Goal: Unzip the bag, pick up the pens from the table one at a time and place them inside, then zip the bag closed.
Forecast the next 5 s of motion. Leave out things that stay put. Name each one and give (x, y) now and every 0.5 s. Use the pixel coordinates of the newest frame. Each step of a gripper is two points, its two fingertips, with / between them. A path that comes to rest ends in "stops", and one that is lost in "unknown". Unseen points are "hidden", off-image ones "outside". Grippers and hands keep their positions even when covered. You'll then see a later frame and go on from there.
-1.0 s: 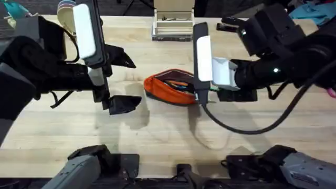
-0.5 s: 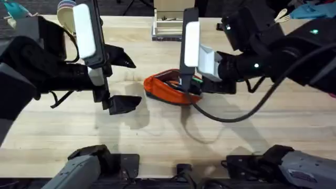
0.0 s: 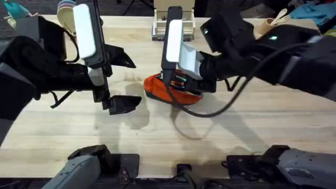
green pen: (175, 78) hidden (181, 89) hidden (185, 89) hidden hidden hidden hidden hidden hidden
left gripper: (141, 98)/(136, 67) (141, 98)/(136, 67) (141, 97)/(136, 67) (140, 98)/(136, 71) (136, 97)/(134, 72) (139, 97)/(136, 74) stops
right gripper: (173, 81)/(174, 76) (173, 90)/(174, 85) (177, 104)/(177, 77) (175, 93)/(185, 72) (163, 86)/(181, 71) (138, 93)/(157, 78) (130, 97)/(149, 80) (123, 100)/(141, 81) (126, 99)/(140, 82) (136, 95)/(144, 82) (146, 91)/(148, 82)

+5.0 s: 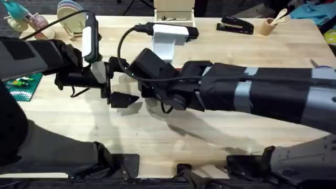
left gripper: (139, 97)/(136, 74) (139, 97)/(136, 74) (141, 95)/(139, 75) (145, 90)/(144, 76) (149, 85)/(149, 77) (152, 82)/(152, 78) (152, 82)/(152, 77) (153, 82)/(154, 77) stops
right gripper: (146, 91)/(148, 82) (148, 87)/(149, 81) (149, 85)/(150, 81) (150, 84)/(151, 80) (151, 84)/(152, 80) (162, 82)/(163, 79) (189, 80)/(189, 76) (209, 77)/(210, 74) (219, 79)/(221, 74) (226, 81)/(233, 70) (229, 78)/(239, 65)

